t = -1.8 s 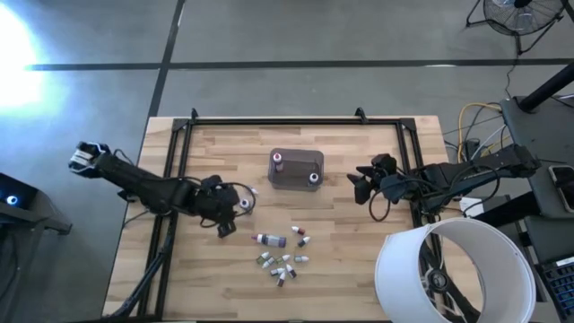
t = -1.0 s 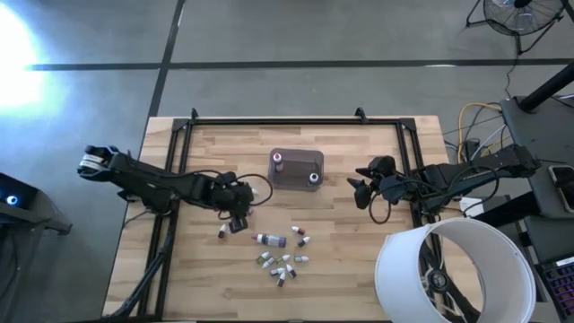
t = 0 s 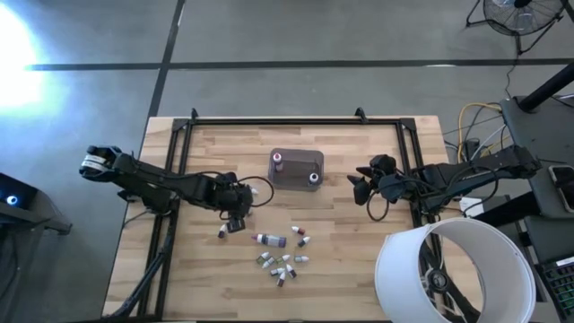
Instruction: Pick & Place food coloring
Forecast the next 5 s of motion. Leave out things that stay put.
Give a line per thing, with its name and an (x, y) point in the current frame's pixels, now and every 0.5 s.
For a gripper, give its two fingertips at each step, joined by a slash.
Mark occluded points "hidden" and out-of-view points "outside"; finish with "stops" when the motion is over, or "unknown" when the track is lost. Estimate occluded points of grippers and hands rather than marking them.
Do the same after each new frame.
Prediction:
large blue food coloring bottle: (246, 206) (257, 187) (265, 176) hidden hidden hidden hidden hidden hidden hidden hidden
robot's left gripper: (244, 200)/(246, 208) (247, 200)/(248, 203) (275, 153)/(277, 156) (299, 153)/(300, 156) (294, 152)/(296, 155) (301, 149)/(303, 152) (305, 154)/(306, 157) (308, 153)/(310, 156) (299, 152)/(301, 155) (299, 151)/(302, 157) (298, 145)/(301, 152)

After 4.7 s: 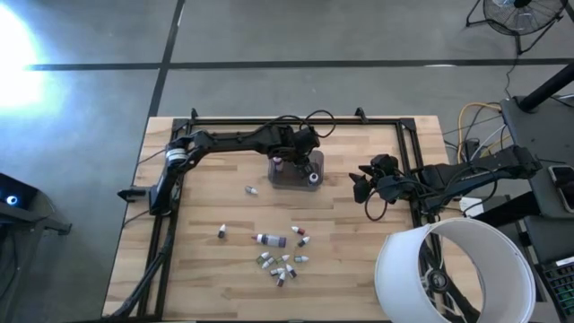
large red-tipped food coloring bottle: (269, 240) (269, 240) (269, 240) (270, 241) (271, 241) (272, 242) (271, 236) (268, 225) (260, 218) (234, 224) (224, 225)
robot's left gripper: (298, 151)/(302, 157) (294, 147)/(296, 156) (253, 221)/(250, 229) (259, 229)/(259, 237) (261, 234)/(261, 242) (261, 237)/(260, 244) (248, 229)/(248, 232) (246, 186)/(247, 190) (248, 215)/(249, 218) (223, 222)/(225, 224) (212, 225)/(214, 228)
robot's right gripper: (350, 174)/(358, 168) (351, 175)/(359, 168) (352, 177)/(360, 171) (352, 179)/(360, 173) (351, 179)/(360, 173) (352, 179)/(360, 173) (352, 180)/(360, 173) (348, 186)/(356, 180) (339, 193)/(344, 187) (340, 191)/(347, 186) (342, 193)/(349, 188)

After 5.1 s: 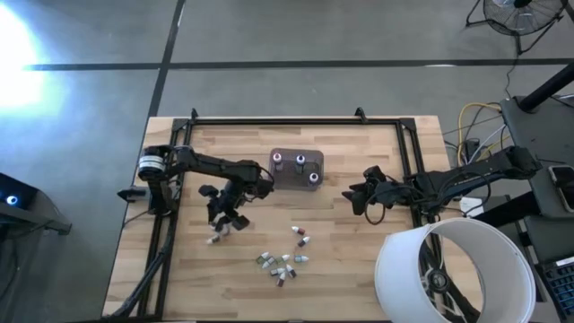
large red-tipped food coloring bottle: (222, 225) (221, 224) (220, 223) (220, 223) (220, 223) (220, 223) (220, 223) (220, 223) (220, 223) (226, 211) (249, 187)
robot's left gripper: (212, 225)/(214, 228) (211, 223)/(214, 226) (211, 220)/(217, 227) (221, 191)/(228, 198) (223, 220)/(229, 227) (211, 219)/(218, 226) (212, 215)/(218, 223) (216, 215)/(222, 223) (217, 215)/(222, 222) (219, 213)/(222, 215) (251, 175)/(253, 178)
robot's right gripper: (342, 193)/(349, 188) (343, 193)/(349, 188) (343, 193)/(349, 188) (343, 193)/(349, 187) (343, 192)/(350, 186) (343, 186)/(351, 181) (344, 183)/(352, 179) (346, 180)/(354, 177) stops

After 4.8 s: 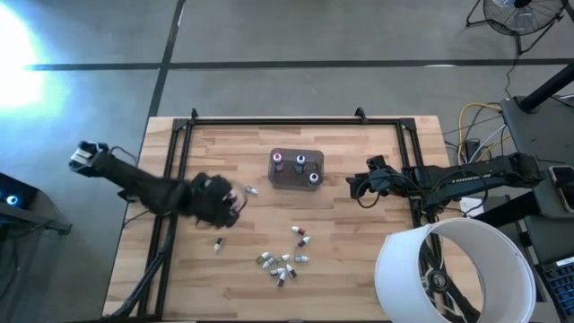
large red-tipped food coloring bottle: (233, 199) (273, 169) hidden hidden hidden hidden (287, 182) (287, 182) (287, 182) (287, 182) (283, 186)
robot's left gripper: (232, 194)/(234, 197) (275, 162)/(276, 165) (280, 168)/(282, 171) (275, 170)/(277, 174) (273, 171)/(276, 176) (271, 165)/(275, 171) (275, 173)/(278, 182) (292, 172)/(293, 179) (296, 179)/(296, 186) (288, 186)/(287, 193) (280, 196)/(280, 198)

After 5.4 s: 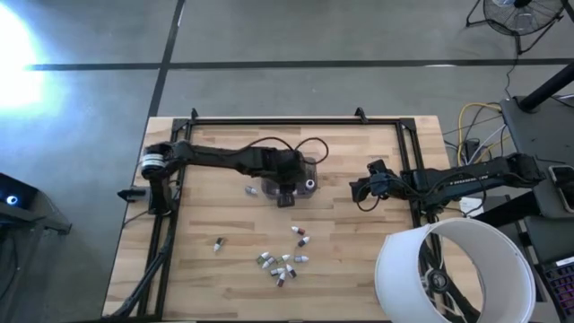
large red-tipped food coloring bottle: (280, 189) hidden hidden hidden hidden hidden (268, 188) stops
translucent gray container: (289, 178) (289, 178) (289, 179) (284, 179) (276, 179) stops
large dark food coloring bottle: (309, 187) (309, 187) (309, 188) (305, 188) (296, 188) stops
robot's left gripper: (295, 183)/(295, 185) (295, 185)/(295, 187) (290, 189)/(290, 193) (282, 191)/(282, 195) (275, 184)/(275, 189) (277, 184)/(277, 188) (283, 178)/(283, 180) (279, 183)/(279, 184) (282, 184)/(282, 191) (280, 186)/(281, 192) (282, 185)/(282, 187)

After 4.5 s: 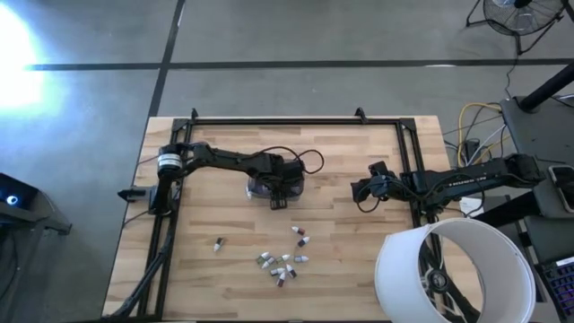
robot's left gripper: (280, 186)/(281, 192) (282, 185)/(282, 187) (283, 179)/(284, 181) (285, 166)/(286, 169) (292, 163)/(294, 165) (278, 163)/(280, 166) (271, 167)/(274, 170) (263, 172)/(267, 173) (265, 176)/(269, 178) (263, 179)/(270, 182) (261, 179)/(268, 184)
robot's right gripper: (351, 184)/(359, 181) (351, 184)/(359, 181) (352, 184)/(360, 181) (351, 185)/(360, 182) (342, 187)/(348, 183) (333, 187)/(338, 182) (325, 188)/(331, 183) stops

